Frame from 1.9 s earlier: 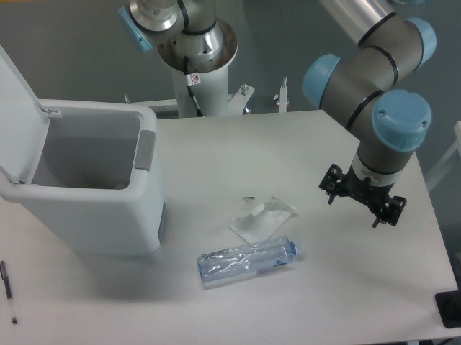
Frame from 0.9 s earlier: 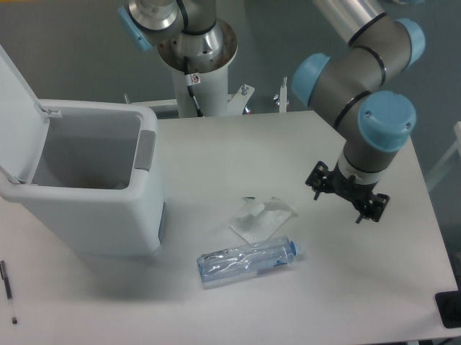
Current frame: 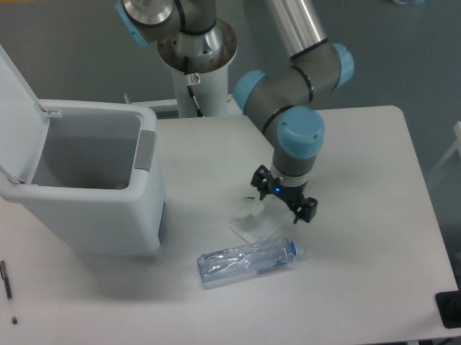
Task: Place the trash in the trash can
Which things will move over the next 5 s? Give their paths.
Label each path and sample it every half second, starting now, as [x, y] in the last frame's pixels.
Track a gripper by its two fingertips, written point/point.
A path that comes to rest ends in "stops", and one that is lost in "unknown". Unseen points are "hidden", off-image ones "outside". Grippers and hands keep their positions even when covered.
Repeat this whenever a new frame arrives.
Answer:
white plastic wrapper: [262, 218] [262, 218] [265, 218] [271, 221] [278, 225] [279, 232] [258, 234] [222, 229] [186, 218] [152, 196] [118, 174]
gripper: [295, 219]/[264, 197] [271, 217]/[248, 201] [259, 210]/[259, 210] [261, 210]/[261, 210] [274, 205]/[274, 205] [275, 210]/[275, 210] [265, 223]/[265, 223] [225, 215]/[225, 215] [174, 195]/[174, 195] [122, 172]/[122, 172] [108, 150]/[76, 128]

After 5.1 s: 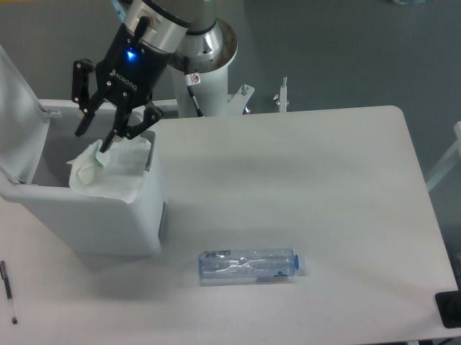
white plastic wrapper: [110, 170] [97, 168] [112, 183] stops
gripper: [119, 152]/[71, 119] [120, 151]/[71, 118] [135, 167]/[84, 134] [208, 236]/[154, 208] [275, 263]/[225, 235] [285, 272]/[243, 245] [274, 268]/[235, 241] [253, 272]/[227, 240] [232, 279]/[209, 245] [220, 281]/[200, 247] [217, 282]/[198, 249]

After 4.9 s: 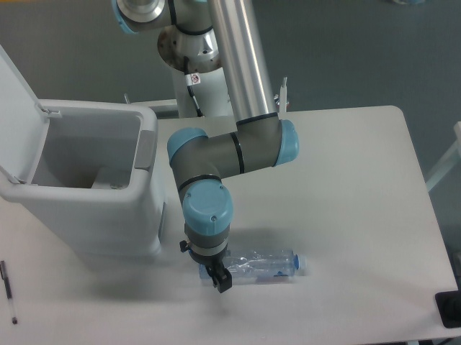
clear plastic bottle: [251, 265] [251, 265] [249, 240] [251, 245] [253, 262] [235, 279] [220, 278] [180, 243] [138, 211] [104, 179] [81, 158]
gripper: [217, 282]/[198, 248] [217, 283]/[199, 251] [220, 278]/[208, 257] [220, 284]/[212, 269] [231, 302]/[220, 289] [226, 329]/[210, 317] [222, 313]/[202, 298] [173, 273]/[151, 253] [134, 234]/[113, 210] [101, 195]/[83, 170] [60, 162]/[45, 139]

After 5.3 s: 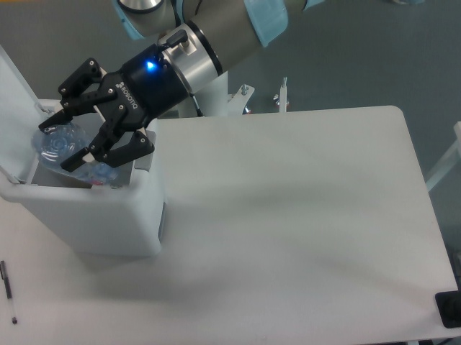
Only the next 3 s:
clear plastic bottle: [75, 155] [93, 165] hidden hidden hidden hidden hidden
gripper: [59, 162]/[46, 140] [77, 167]/[55, 125] [130, 175]/[98, 131] [226, 210]/[181, 167] [336, 257]/[288, 233] [351, 257]/[306, 238] [359, 242]/[317, 221]

